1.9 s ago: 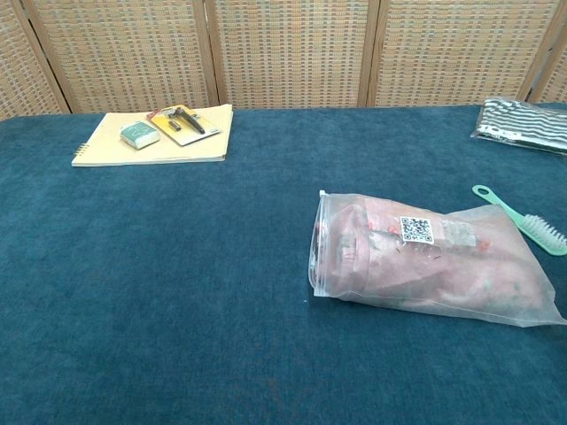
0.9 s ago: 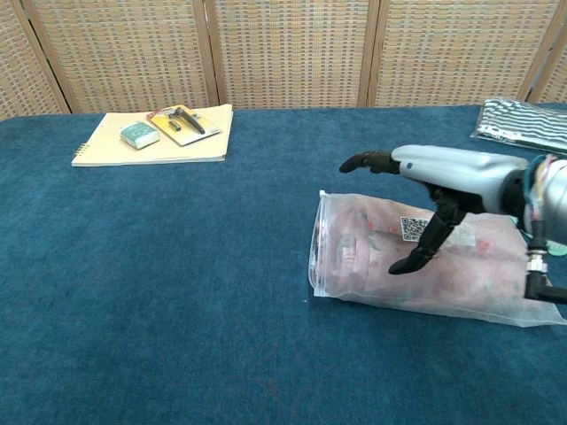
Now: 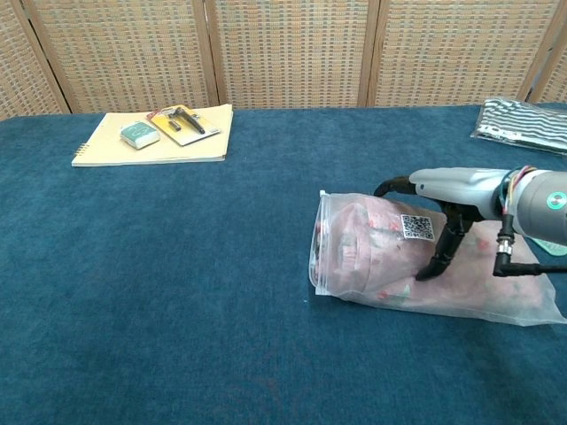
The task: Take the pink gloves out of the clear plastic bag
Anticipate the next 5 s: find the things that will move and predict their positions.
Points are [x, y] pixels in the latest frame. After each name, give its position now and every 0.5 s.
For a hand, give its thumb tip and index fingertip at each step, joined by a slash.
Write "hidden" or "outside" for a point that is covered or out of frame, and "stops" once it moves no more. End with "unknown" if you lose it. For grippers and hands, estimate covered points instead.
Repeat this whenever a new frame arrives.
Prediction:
clear plastic zip bag: [430, 259] [429, 260] [382, 238] [295, 191] [258, 183] [245, 183] [233, 178] [235, 178] [243, 181] [268, 192] [281, 185]
pink floral fabric gloves: [426, 257] [426, 258] [381, 233] [298, 187] [263, 180] [249, 179] [238, 174] [240, 173] [246, 178] [269, 189] [282, 183]
left robot hand: outside outside outside [94, 166]/[123, 118] [142, 171]/[169, 130] [149, 175]/[188, 130] [157, 165]/[201, 124] [157, 161]/[204, 127] [162, 162]/[205, 129] [190, 169]/[223, 140] [209, 156]/[234, 128]
right robot hand: [417, 278]/[375, 195] [421, 297]/[380, 215] [366, 255]/[353, 188] [288, 206]/[274, 143] [253, 198]/[236, 136] [240, 196]/[223, 134] [225, 192]/[210, 131] [226, 191]/[214, 129] [236, 195]/[223, 135] [318, 213]/[282, 136] [394, 236]/[324, 161]

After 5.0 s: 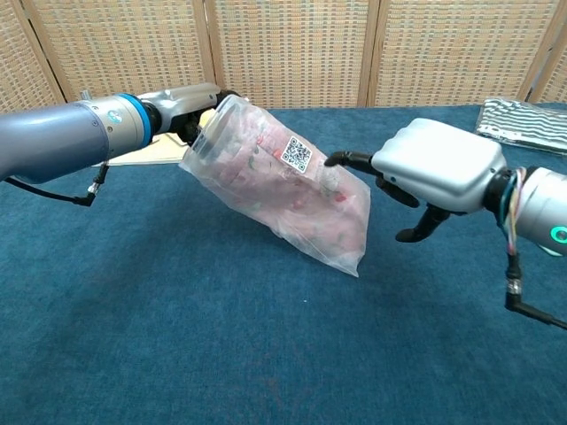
clear plastic zip bag: [282, 184] [277, 173] [270, 171] [270, 171] [268, 171] [266, 171] [266, 172] [266, 174] [265, 174] [266, 172] [318, 170]
pink floral fabric gloves: [282, 182] [276, 169] [270, 167] [270, 167] [269, 167] [268, 170] [268, 171] [266, 173] [266, 173] [257, 167] [156, 109]
left robot hand: [210, 154]/[234, 127] [210, 141]/[234, 113] [204, 140]/[228, 113] [204, 140]/[229, 113] [205, 141]/[229, 113] [208, 148]/[230, 118] [207, 150]/[230, 119] [205, 151]/[227, 121] [203, 151]/[225, 122] [194, 143]/[216, 113] [100, 73]/[112, 35]
right robot hand: [398, 237]/[326, 163] [361, 270]/[279, 247] [360, 268]/[283, 252] [349, 270]/[277, 252] [338, 259]/[265, 236] [321, 255]/[267, 237] [317, 257]/[272, 241] [315, 259]/[276, 243] [314, 260]/[277, 244] [322, 253]/[286, 237] [404, 214]/[370, 201]

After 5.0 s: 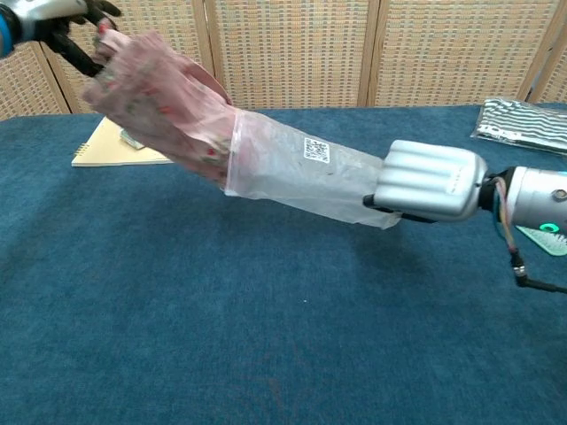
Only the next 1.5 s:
clear plastic zip bag: [313, 170] [386, 174] [392, 176] [392, 176]
pink floral fabric gloves: [166, 107] [13, 133] [51, 176] [51, 176]
left robot hand: [100, 73]/[112, 35] outside [7, 98]/[12, 12] outside
right robot hand: [400, 214]/[365, 202] [469, 205]/[434, 190] [495, 218]/[411, 159] outside

